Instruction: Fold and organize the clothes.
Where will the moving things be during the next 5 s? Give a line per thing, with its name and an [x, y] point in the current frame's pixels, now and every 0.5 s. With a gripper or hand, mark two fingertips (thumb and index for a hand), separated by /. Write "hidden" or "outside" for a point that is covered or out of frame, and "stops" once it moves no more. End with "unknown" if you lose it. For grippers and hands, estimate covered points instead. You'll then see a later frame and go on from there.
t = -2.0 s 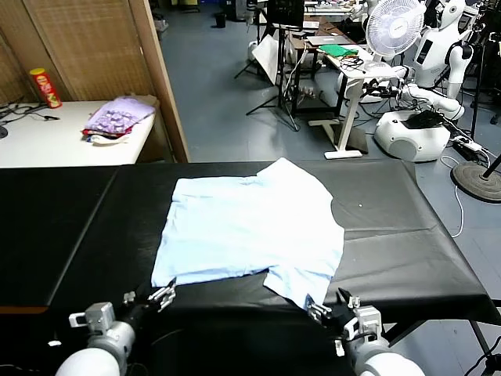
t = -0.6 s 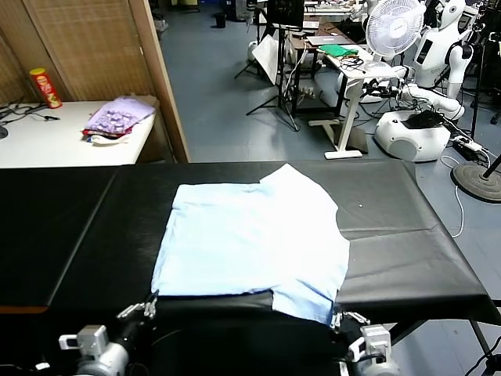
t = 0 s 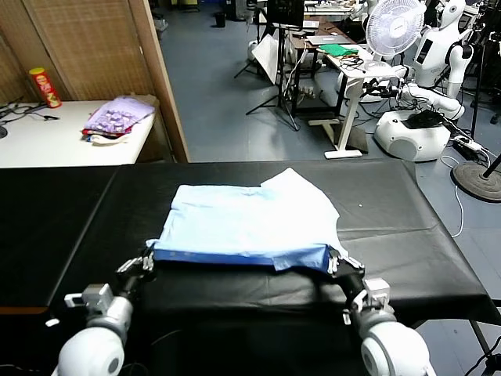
light blue T-shirt: [253, 223] [251, 219] [250, 219] [250, 218] [250, 219] [250, 219] [250, 229] [247, 243] [245, 249] stops
robot's left gripper: [155, 242]/[157, 242] [159, 235]/[162, 235] [163, 232]/[166, 232] [149, 233]/[168, 232] [145, 253]/[173, 250] [157, 256]/[164, 255] [151, 269]/[154, 269] [132, 292]/[148, 291] [128, 261]/[161, 260] [146, 213]/[173, 211] [158, 209]/[182, 208]
robot's right gripper: [319, 229]/[317, 230] [314, 223]/[312, 224] [306, 220]/[304, 222] [331, 229]/[304, 239] [344, 256]/[322, 261] [333, 259]/[330, 259] [337, 282]/[335, 283] [345, 285]/[320, 291] [346, 229]/[316, 234] [323, 190]/[297, 194] [302, 191]/[279, 196]

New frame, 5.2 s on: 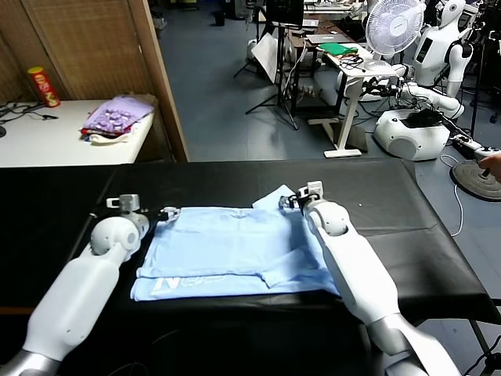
light blue T-shirt: [245, 249] [244, 249] [243, 248] [242, 254] [241, 260] [239, 264] stops
human hand: [486, 168]/[478, 164] [489, 166]/[482, 163] [496, 163]/[492, 160] outside outside outside outside outside outside outside outside
robot's left gripper: [158, 210]/[182, 208] [172, 209]/[175, 209] [167, 202]/[169, 202] [160, 215]/[163, 216] [161, 234]/[164, 235] [151, 246]/[154, 246] [149, 252]/[152, 253] [138, 262]/[152, 264] [135, 247]/[165, 247] [145, 248]/[166, 246] [157, 239]/[159, 239]
robot's right gripper: [297, 192]/[279, 195] [289, 193]/[287, 194] [296, 189]/[294, 189] [306, 213]/[304, 214] [308, 230]/[305, 231] [311, 241]/[309, 242] [309, 247]/[307, 248] [316, 246]/[303, 250] [340, 227]/[311, 233] [327, 229]/[305, 232] [318, 231]/[316, 231]

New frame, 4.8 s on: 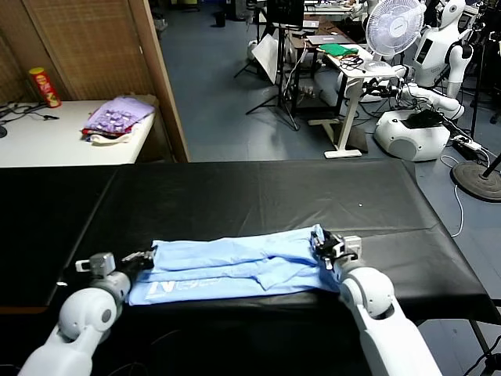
light blue T-shirt: [236, 267] [236, 258] [236, 258] [236, 258] [237, 258] [230, 258] [219, 257] [207, 255] [213, 256] stops
robot's left gripper: [158, 247]/[160, 246] [156, 233]/[158, 233] [134, 238]/[162, 236] [133, 257]/[161, 252] [148, 262]/[153, 261] [104, 249]/[107, 249] [119, 237]/[122, 237] [204, 237]/[207, 236] [227, 237]/[230, 236] [240, 240]/[243, 239] [226, 231]/[253, 226]
robot's right gripper: [317, 231]/[314, 231] [320, 230]/[313, 231] [334, 230]/[305, 232] [329, 229]/[301, 231] [330, 230]/[301, 232] [333, 228]/[304, 230] [334, 232]/[305, 234] [337, 236]/[307, 238] [334, 237]/[304, 239] [331, 238]/[302, 240] [301, 235]/[273, 241]

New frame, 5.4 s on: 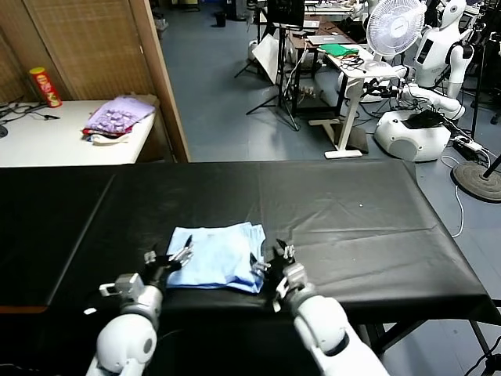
light blue T-shirt: [215, 257] [215, 257] [215, 257] [172, 248] [169, 250] [166, 251] [163, 252] [181, 248] [211, 240] [214, 240] [215, 240]
robot's left gripper: [169, 241]/[197, 237] [159, 256]/[181, 244] [173, 255]/[177, 252] [138, 238]/[141, 238] [66, 198]/[71, 199] [189, 235]/[194, 235] [186, 208]/[218, 215] [151, 209]/[187, 214] [140, 227]/[176, 230] [136, 251]/[170, 251] [132, 286]/[166, 286]
robot's right gripper: [273, 242]/[247, 255] [283, 223]/[255, 232] [294, 218]/[265, 225] [318, 222]/[288, 228] [318, 222]/[288, 228] [311, 230]/[282, 237] [242, 240]/[216, 246] [211, 247]/[202, 249] [243, 226]/[241, 227] [293, 220]/[268, 236] [330, 259]/[298, 267]

